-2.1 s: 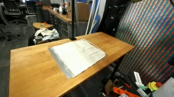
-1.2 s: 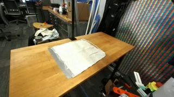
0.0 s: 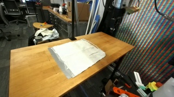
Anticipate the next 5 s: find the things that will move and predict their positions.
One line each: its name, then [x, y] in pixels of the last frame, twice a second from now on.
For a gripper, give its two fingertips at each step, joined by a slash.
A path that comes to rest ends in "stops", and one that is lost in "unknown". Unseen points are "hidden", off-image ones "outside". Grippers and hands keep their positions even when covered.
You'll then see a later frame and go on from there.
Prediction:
gripper: [117, 30]/[112, 32] [112, 39]/[108, 40] [110, 43]/[105, 43] [107, 45]/[102, 46] [107, 49]/[102, 51] [106, 51]/[102, 53] [106, 52]/[101, 54] [104, 54]/[102, 55] [103, 54]/[103, 54] [102, 50]/[101, 51] [102, 47]/[101, 48]

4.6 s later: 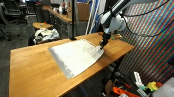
white towel: [78, 56] [78, 56] [78, 56] [78, 56] [76, 56] [75, 57] [75, 57] [74, 58] stops
gripper: [101, 49]/[101, 49] [102, 47]/[102, 48] [103, 48]/[103, 49] [98, 49]/[98, 49] [94, 50]/[93, 50] [91, 52]/[91, 52] [89, 56]/[89, 56] [85, 59]/[85, 59] [82, 59]/[81, 60] [82, 61]/[80, 65] [82, 62]/[77, 72]

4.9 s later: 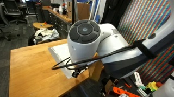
gripper: [81, 64]/[77, 73] [87, 54]/[82, 62] [89, 41]/[82, 43] [89, 30]/[82, 30] [89, 37]/[83, 38] [91, 40]/[84, 40] [90, 42]/[84, 42] [89, 44]/[83, 44] [87, 46]/[83, 47] [85, 48]/[85, 48] [85, 47]/[85, 47]

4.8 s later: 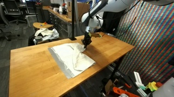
gripper: [85, 48]/[85, 48] [84, 43]/[83, 43] [79, 42]/[79, 42] [71, 44]/[71, 44] [65, 42]/[64, 43] [60, 44]/[59, 44] [55, 45]/[55, 45] [53, 45]/[52, 45] [52, 46]/[51, 46] [55, 45]/[50, 46] [72, 44]/[64, 47]

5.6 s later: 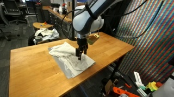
gripper: [85, 54]/[80, 60] [88, 62]/[83, 69] [81, 60]/[74, 69] [79, 57]/[71, 65] [81, 57]/[73, 67] [74, 62]/[65, 71] [75, 63]/[66, 71] [77, 66]/[71, 71] [75, 66]/[74, 67] stops

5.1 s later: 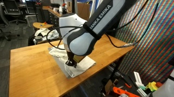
gripper: [75, 66]/[75, 67] [74, 67]/[73, 67] [74, 67]/[74, 67] [75, 67]/[75, 67] [74, 65]/[74, 66] [74, 65]/[74, 65] [79, 61]/[75, 65] [83, 57]/[75, 64] [83, 58]/[77, 63] [81, 60]/[79, 62] [81, 61]/[81, 62]

